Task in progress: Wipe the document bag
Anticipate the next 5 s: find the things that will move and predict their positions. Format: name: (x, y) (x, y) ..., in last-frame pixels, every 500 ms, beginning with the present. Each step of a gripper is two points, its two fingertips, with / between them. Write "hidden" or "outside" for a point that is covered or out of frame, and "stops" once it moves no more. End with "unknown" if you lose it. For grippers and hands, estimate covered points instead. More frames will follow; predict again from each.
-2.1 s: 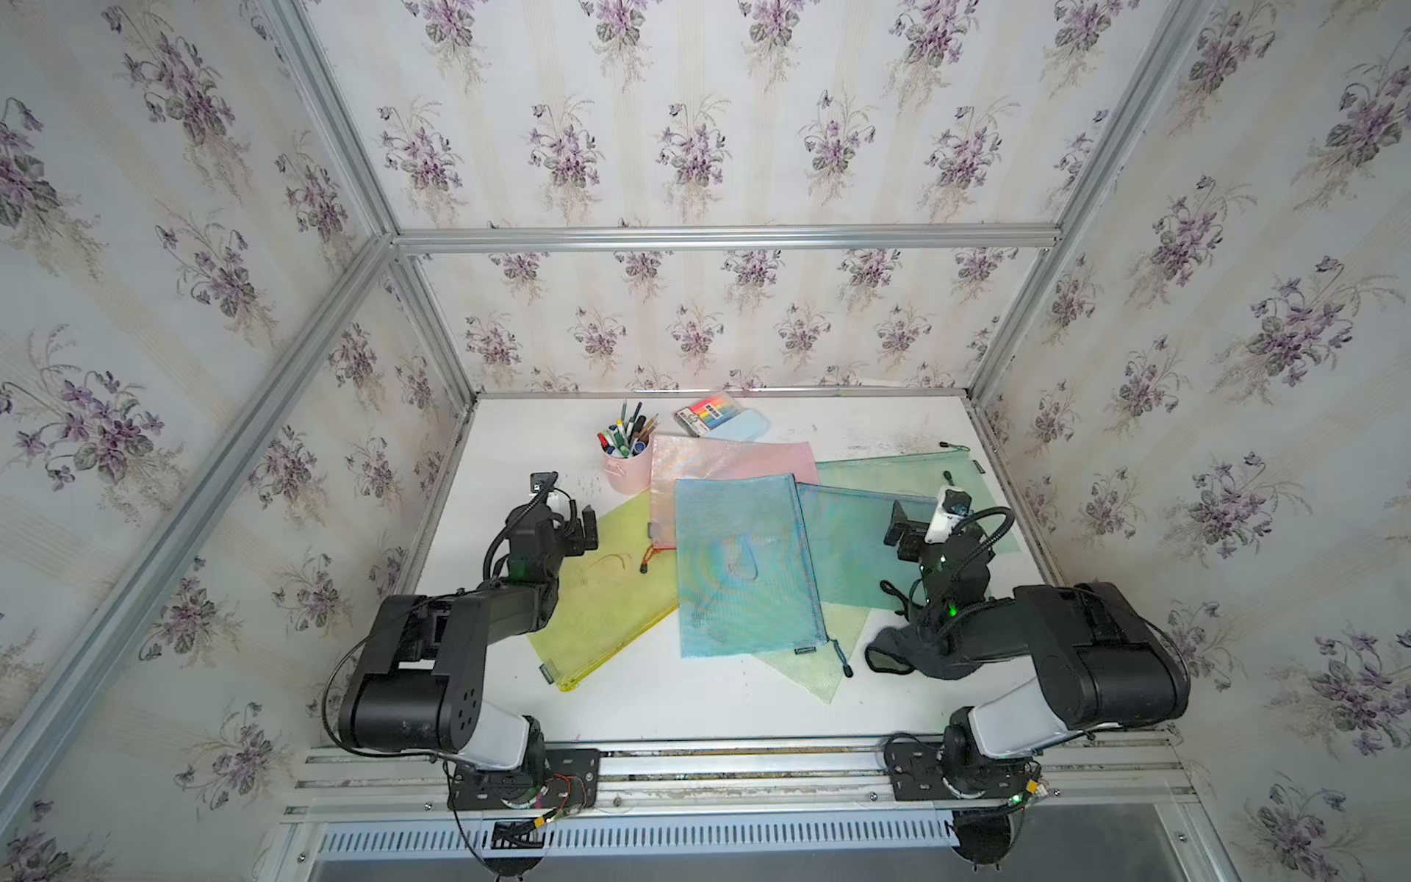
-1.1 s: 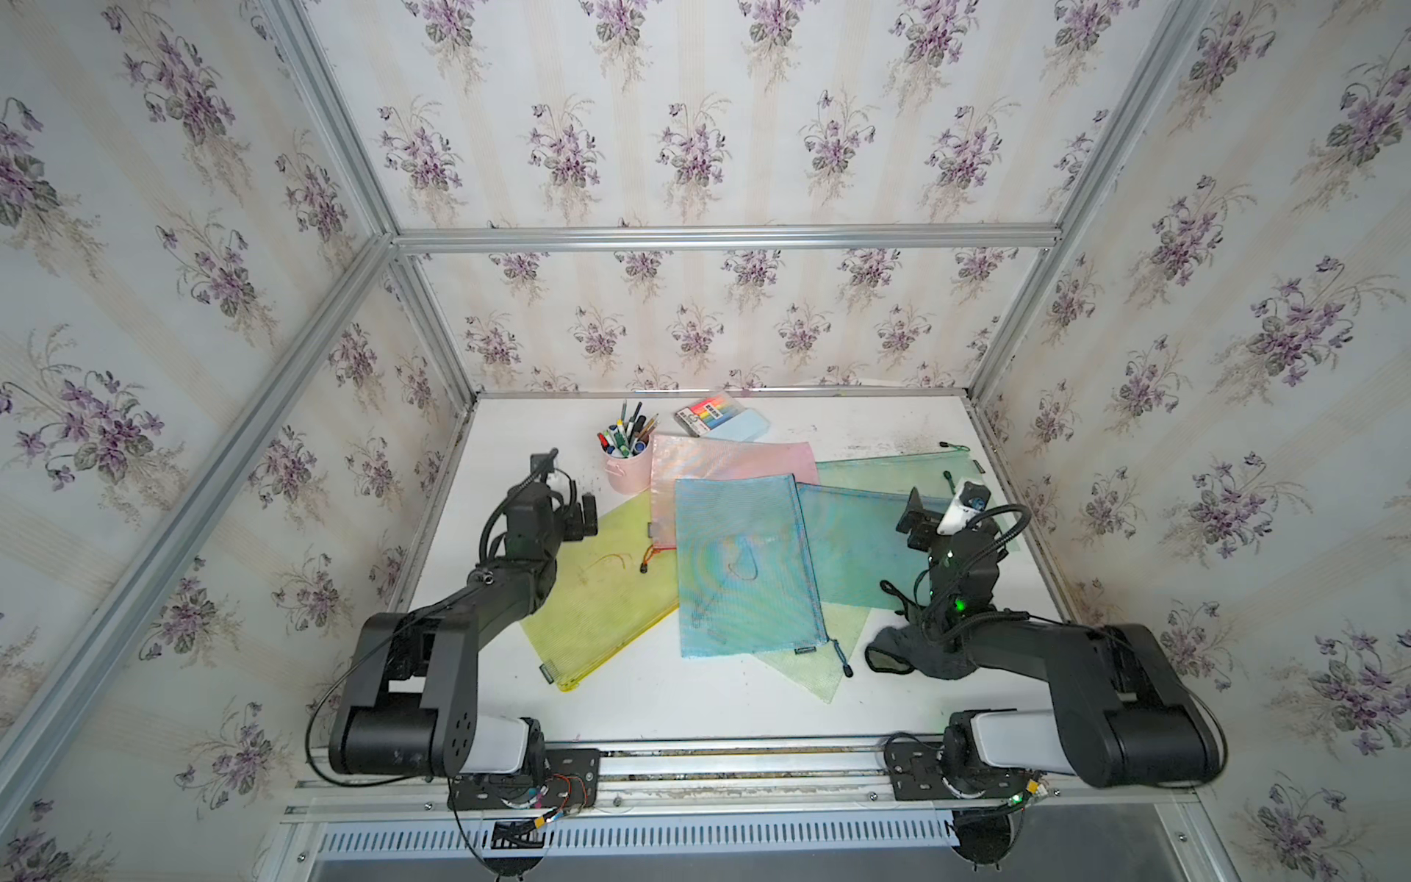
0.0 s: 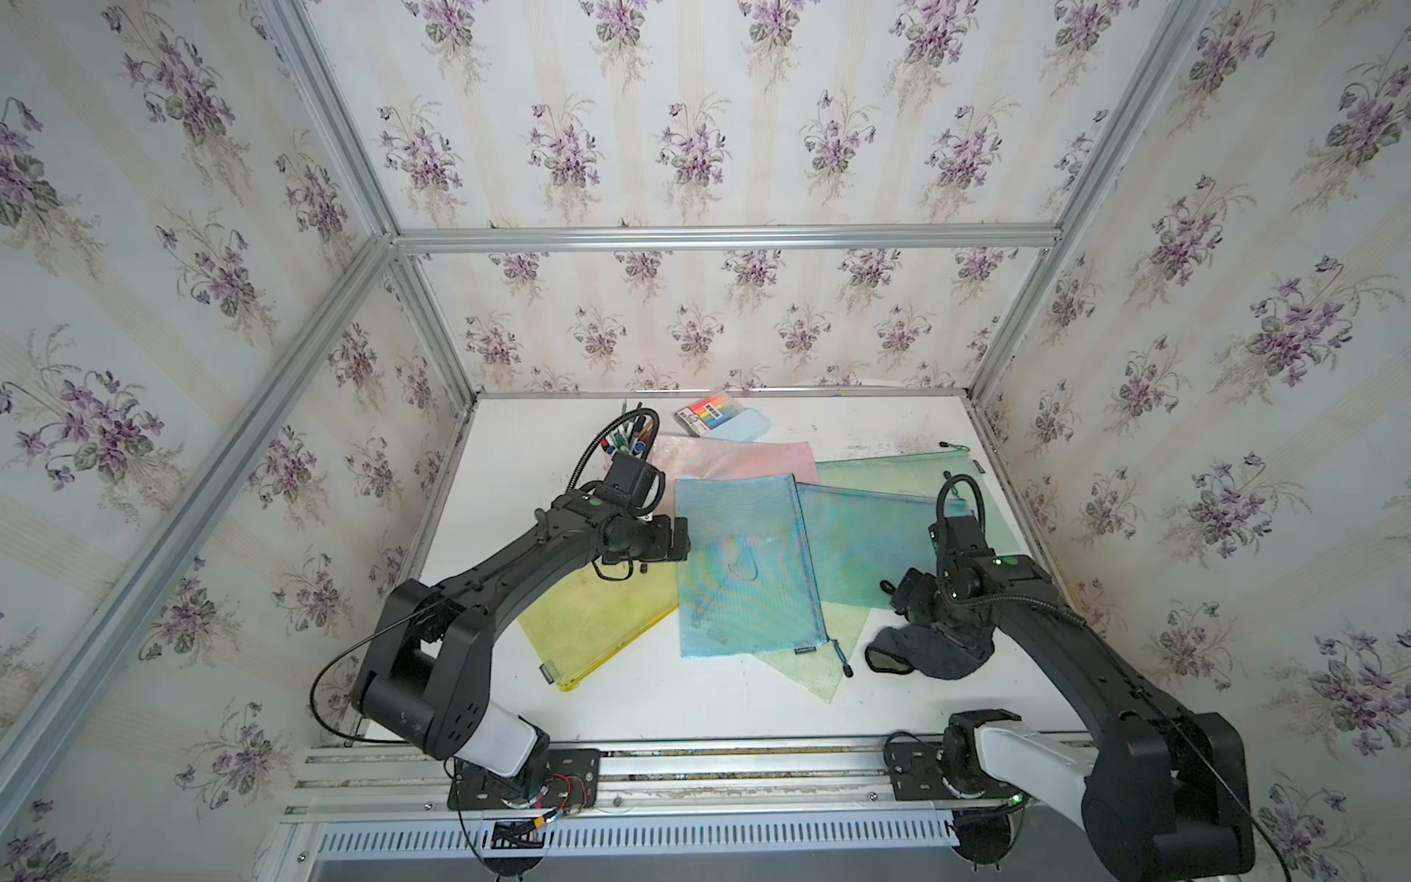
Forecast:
blue mesh document bag with scribbles: (745, 564) (745, 564) (747, 564) (750, 564) (759, 566) (769, 567) (773, 566) (767, 563) (756, 559) (745, 556) (769, 549)
dark grey and green cloth: (933, 635) (918, 626) (860, 601) (780, 571) (779, 572) (780, 574) (787, 578) (789, 579) (777, 572) (765, 564) (791, 545)
teal-blue mesh document bag: (886, 549) (885, 549) (884, 549) (884, 549) (891, 545) (897, 542) (900, 542) (900, 542) (900, 541) (900, 540) (913, 529)
pale green mesh document bag: (789, 600) (789, 600) (789, 600) (789, 600) (798, 598) (804, 598) (807, 598) (807, 597) (808, 595) (809, 593) (827, 580)
left gripper: (681, 520)/(681, 553) (698, 531)/(698, 564) (707, 543)/(707, 568) (712, 558)/(714, 569) stops
right gripper: (906, 578)/(900, 611) (892, 587)/(891, 607) (848, 578)/(851, 592) (776, 556)/(780, 569) (770, 557)/(775, 570) (769, 560)/(773, 573) (777, 564)/(781, 577) (780, 564)/(785, 578) (768, 559)/(773, 572) (756, 553)/(761, 567) (785, 531)/(789, 545)

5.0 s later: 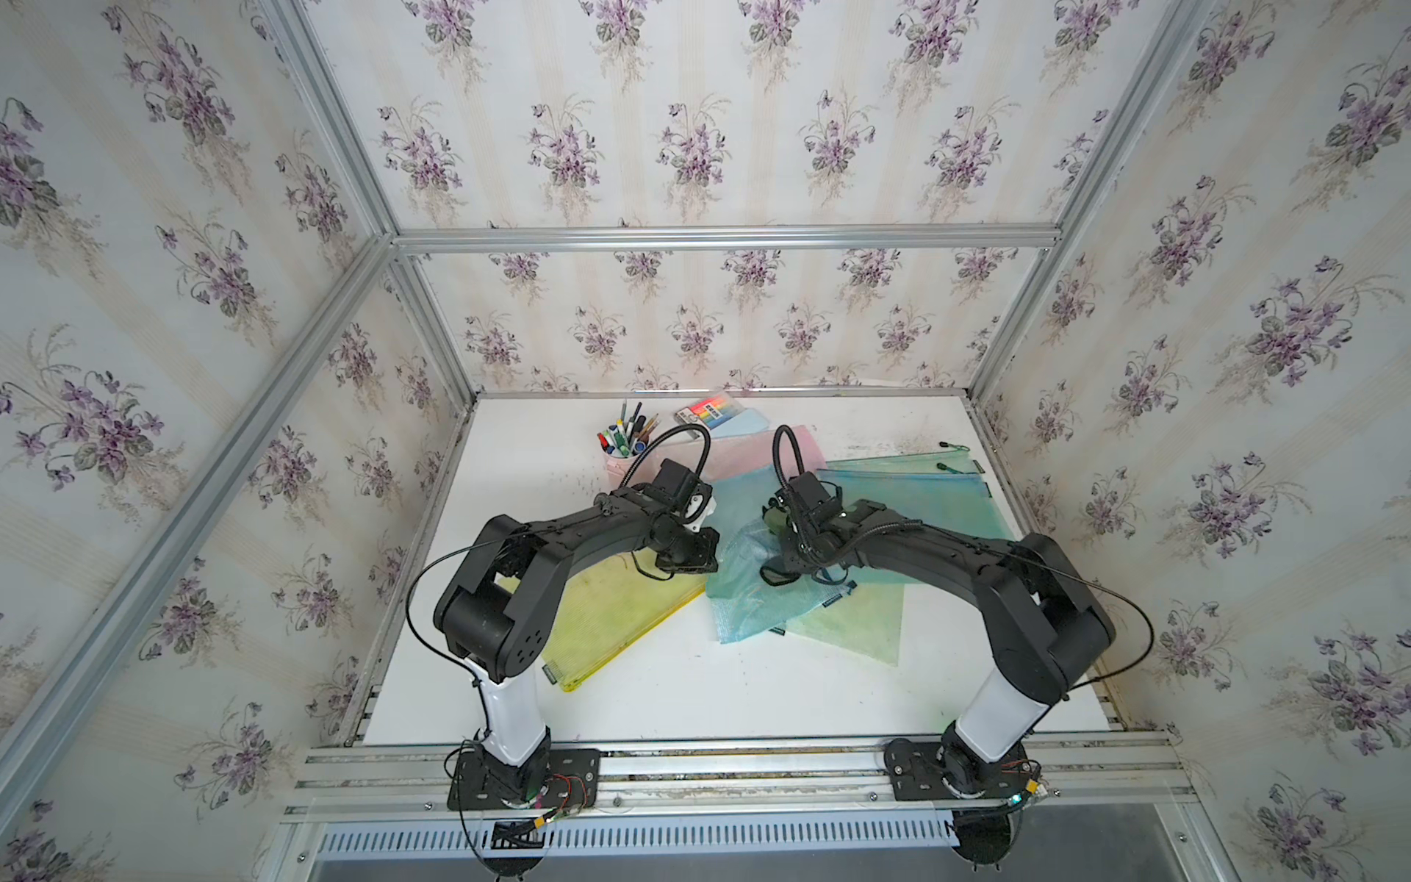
blue mesh document bag with scribbles: (769, 549) (769, 551) (778, 558) (783, 553) (774, 567) (769, 568) (769, 570) (768, 573) (766, 575) (768, 574) (757, 582)
dark grey and green cloth: (791, 545) (787, 507) (747, 556) (774, 542) (780, 542) (784, 560) (778, 566) (765, 576) (761, 587) (777, 581) (751, 578)
pale green mesh document bag: (827, 580) (827, 580) (827, 580) (836, 580) (844, 593) (849, 594) (851, 595) (853, 596) (857, 597) stops
right gripper: (785, 531)/(789, 545) (785, 492)/(789, 505) (741, 545)/(745, 558) (767, 531)/(772, 545) (776, 529)/(780, 542) (777, 547)/(781, 561) (772, 553)/(777, 566) (761, 562)/(766, 576) (759, 573)/(763, 587) (773, 566)/(777, 579) (747, 564)/(751, 577)

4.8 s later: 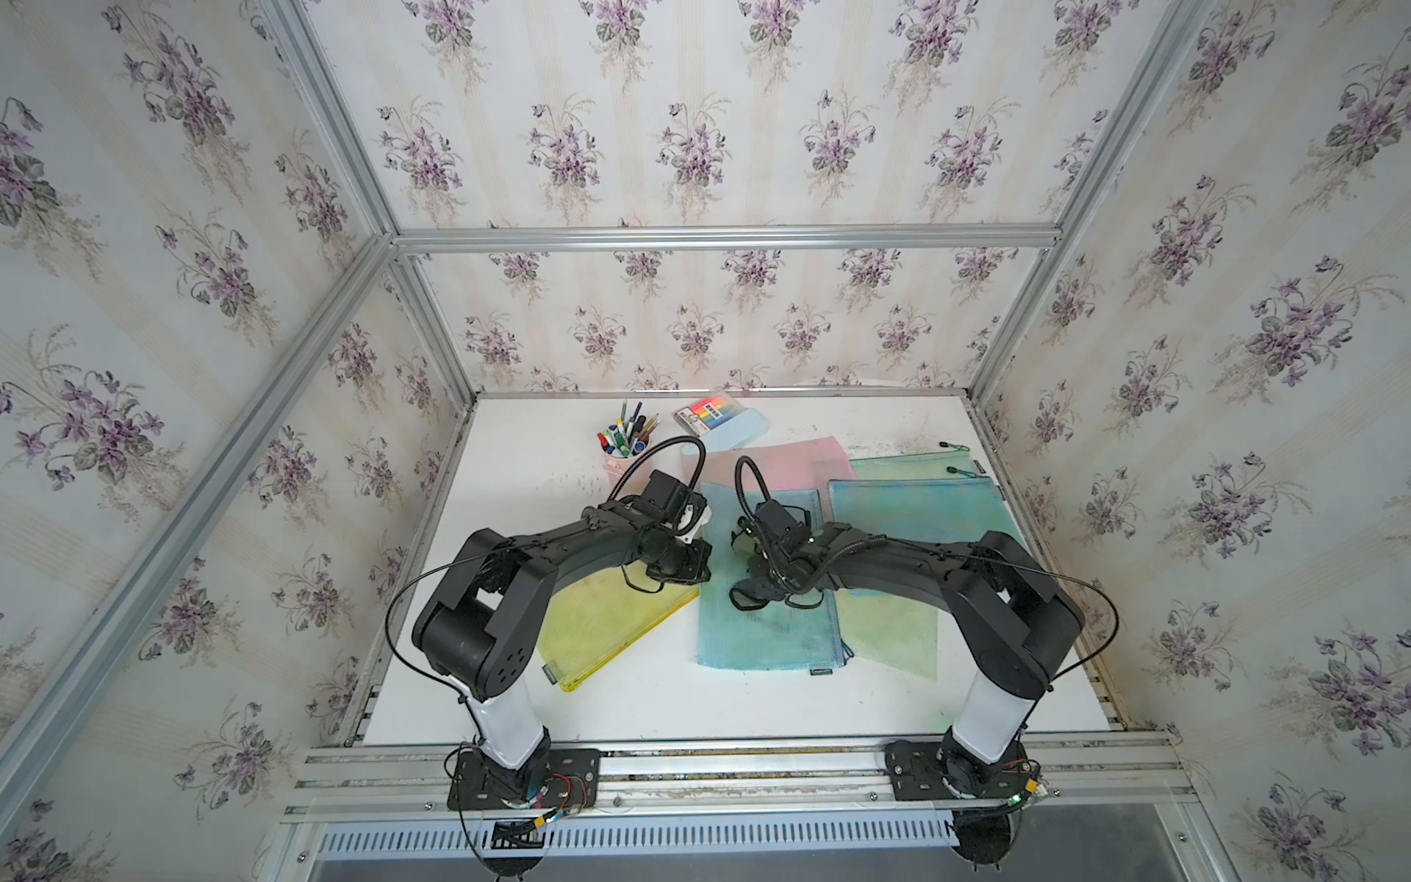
blue mesh document bag with scribbles: (765, 576) (745, 591) (744, 592) (743, 591) (745, 589) (747, 589) (749, 585) (751, 581) (687, 532) (632, 556) (680, 579)
dark grey and green cloth: (758, 569) (741, 591) (742, 580) (738, 575) (728, 536) (765, 512) (783, 570) (779, 618) (809, 565) (820, 539) (830, 525)
left gripper: (708, 571)/(705, 580) (690, 593)/(688, 602) (686, 595)/(684, 603) (683, 594)/(681, 603) (688, 589)/(686, 598) (690, 584)/(688, 593) (692, 578)/(690, 587) (694, 574)/(692, 583) (656, 531)/(652, 542) (653, 521)/(646, 537) (715, 512)/(708, 539)
right gripper: (754, 556)/(758, 569) (736, 576)/(741, 589) (738, 564)/(742, 578) (734, 560)/(738, 573) (728, 520)/(732, 534) (763, 496)/(767, 509) (778, 554)/(783, 568) (775, 604)/(779, 618) (806, 552)/(811, 565) (820, 526)/(825, 539) (832, 512)/(836, 525)

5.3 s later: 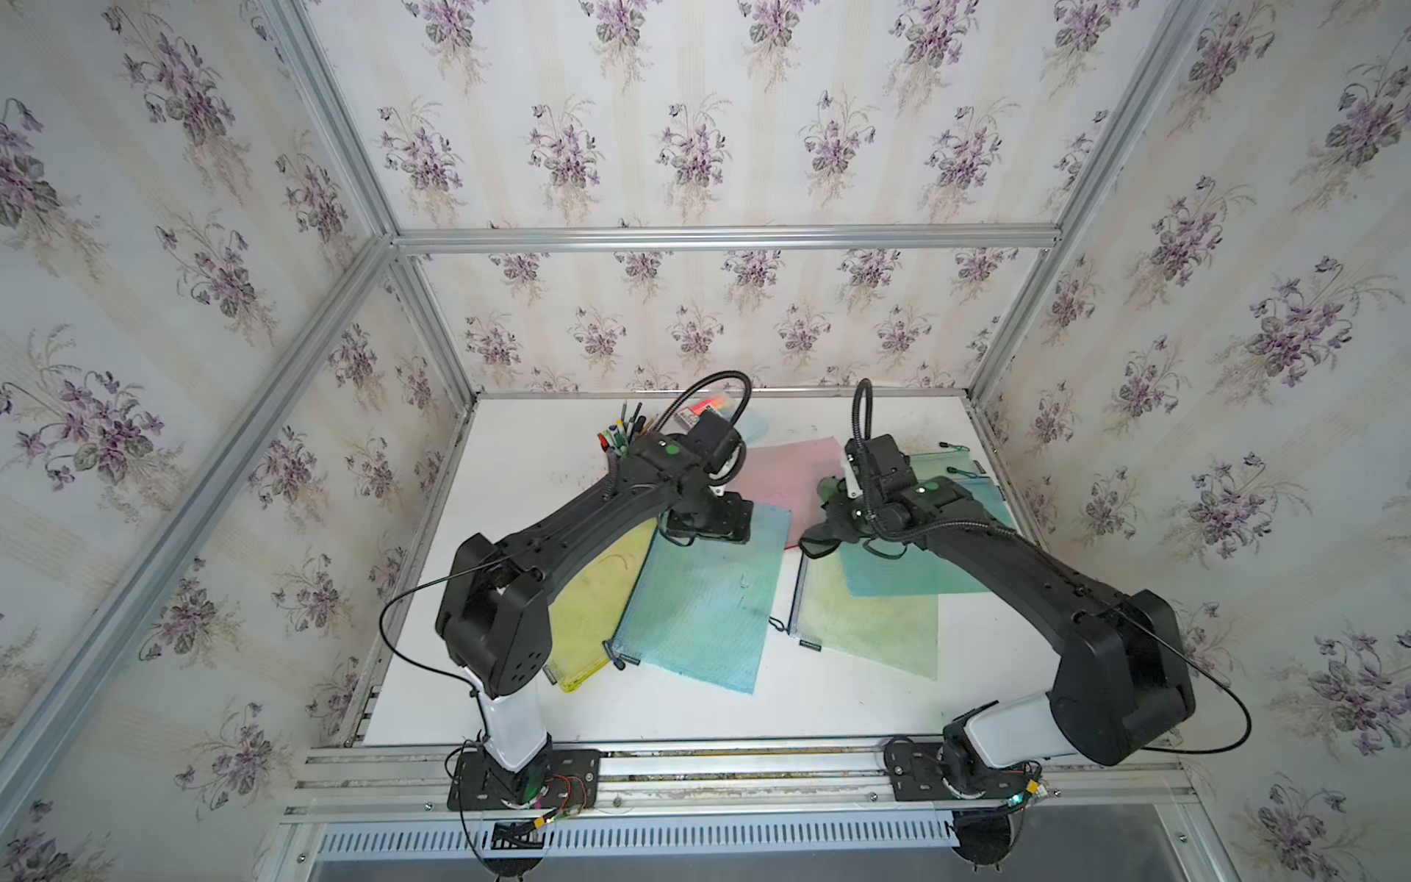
dark grey and green cloth: (836, 518) (757, 542) (745, 553) (743, 551) (743, 551) (743, 551) (743, 553) (745, 562) (758, 564) (769, 569) (749, 602)
left gripper: (747, 507)/(741, 540) (695, 506)/(696, 538) (687, 508)/(694, 537) (680, 498)/(697, 522) (678, 479)/(698, 502) (682, 474)/(700, 498) (671, 526)/(688, 546) (687, 564)/(690, 574) stops
right gripper: (838, 505)/(842, 518) (755, 528)/(760, 541) (743, 539)/(747, 552) (741, 536)/(745, 549) (741, 536)/(745, 549) (741, 536)/(745, 549) (741, 538)/(745, 551) (741, 546)/(745, 559) (753, 549)/(758, 562) (762, 553)/(767, 566) (744, 586)/(749, 600)

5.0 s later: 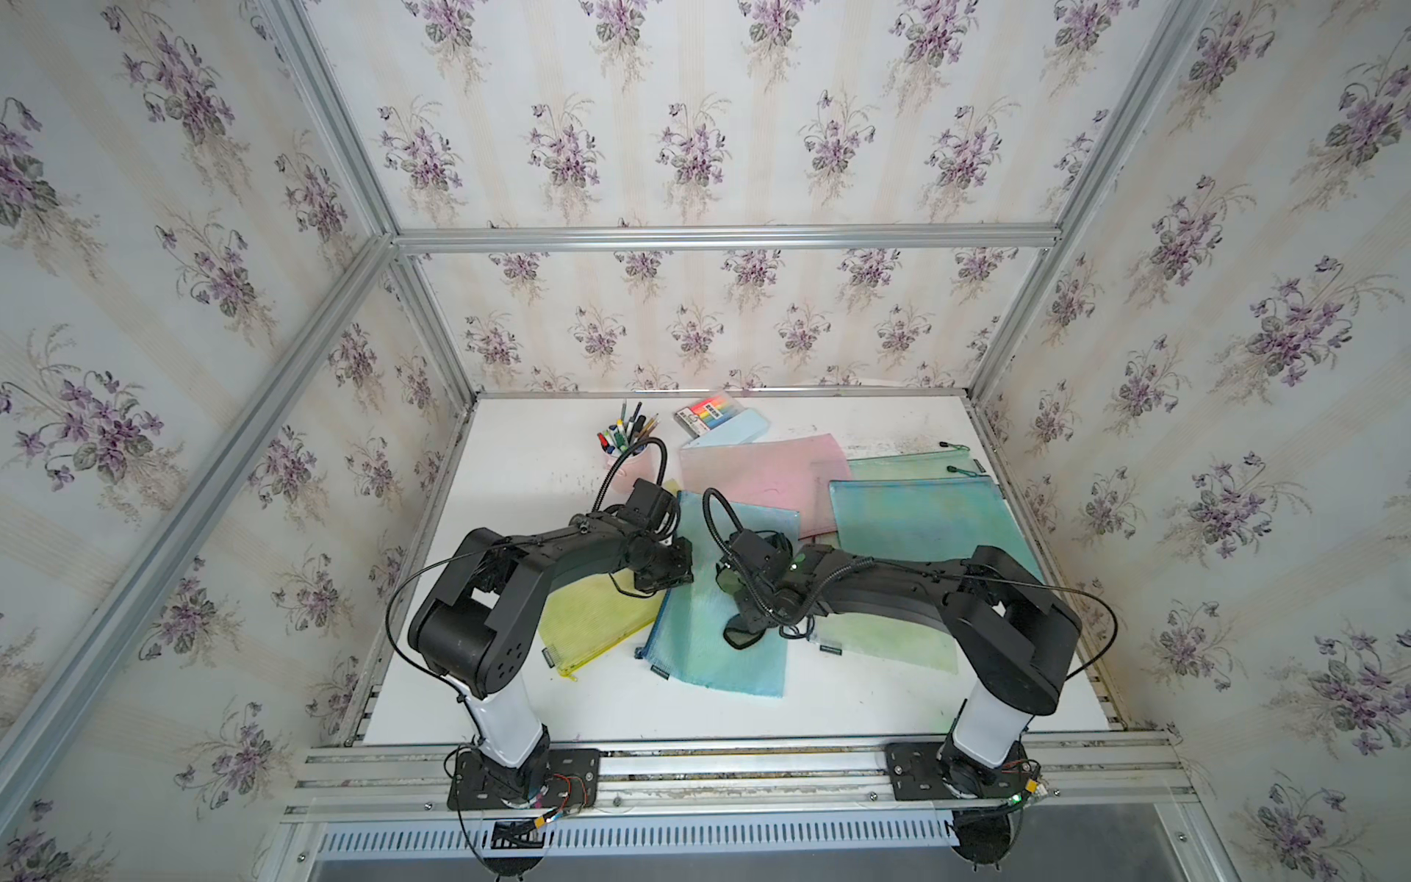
blue mesh document bag with scribbles: (728, 593) (730, 591) (741, 587) (741, 583) (739, 580) (731, 574) (717, 563) (704, 553) (625, 505) (544, 460) (524, 463)
dark grey and green cloth: (747, 604) (754, 622) (710, 553) (742, 541) (737, 583) (744, 609) (758, 606) (771, 603) (752, 549) (729, 493) (732, 487)
left gripper: (690, 571)/(690, 580) (690, 571)/(690, 580) (694, 573)/(694, 582) (702, 567)/(702, 576) (703, 562)/(703, 571) (701, 553)/(701, 562) (694, 540)/(694, 549) (687, 527)/(687, 536) (605, 475)/(604, 486) (523, 425)/(520, 438) (515, 419)/(514, 436)
right gripper: (743, 589)/(747, 602) (747, 606)/(752, 620) (708, 538)/(712, 551) (739, 527)/(744, 541) (735, 569)/(739, 582) (741, 594)/(746, 607) (753, 589)/(759, 603) (765, 585)/(771, 598) (747, 531)/(753, 545) (727, 476)/(732, 489) (730, 470)/(735, 483)

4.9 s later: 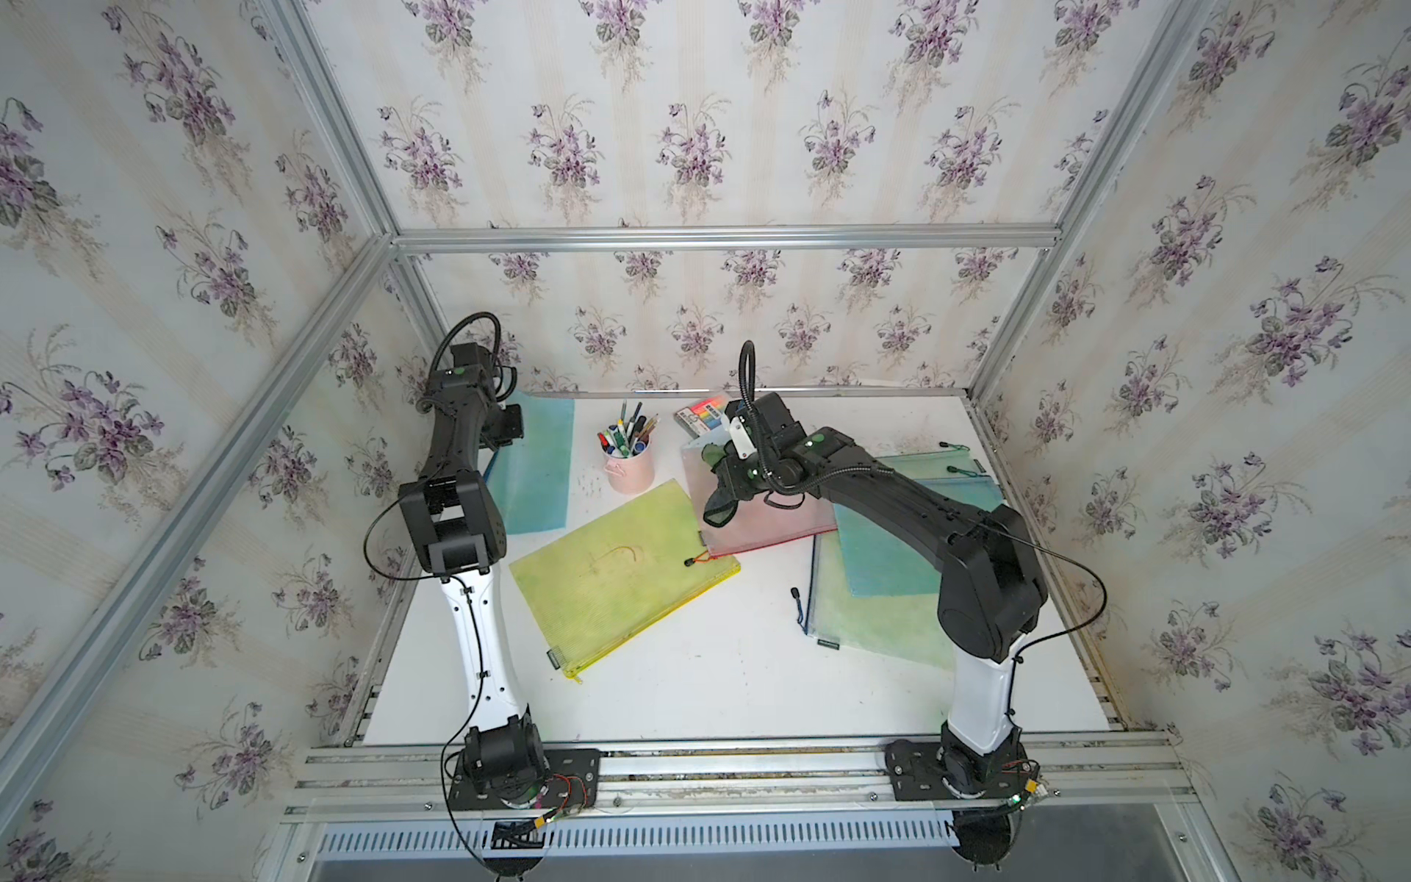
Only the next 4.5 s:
dark grey and green cloth: (728, 483) (752, 505) (784, 531) (799, 547) (805, 547) (825, 525) (854, 495) (843, 512) (811, 541) (780, 570)
yellow mesh document bag: (620, 576) (620, 576) (620, 576) (621, 576) (627, 589) (666, 607) (747, 583) (767, 565) (759, 568) (752, 570)
left gripper: (514, 423)/(511, 437) (522, 399)/(522, 432) (623, 502)/(618, 536) (690, 589)/(673, 617) (688, 603)/(677, 620) (713, 606)/(706, 621) (747, 566)/(742, 578) (736, 543)/(735, 553) (723, 561)/(725, 574) (711, 579)/(716, 596)
right gripper: (725, 465)/(730, 478) (750, 487)/(754, 501) (782, 514)/(786, 527) (797, 531)/(802, 545) (803, 531)/(807, 545) (825, 510)/(828, 523) (856, 482)/(859, 495) (844, 498)/(847, 512) (810, 526)/(814, 539) (776, 553)/(780, 567)

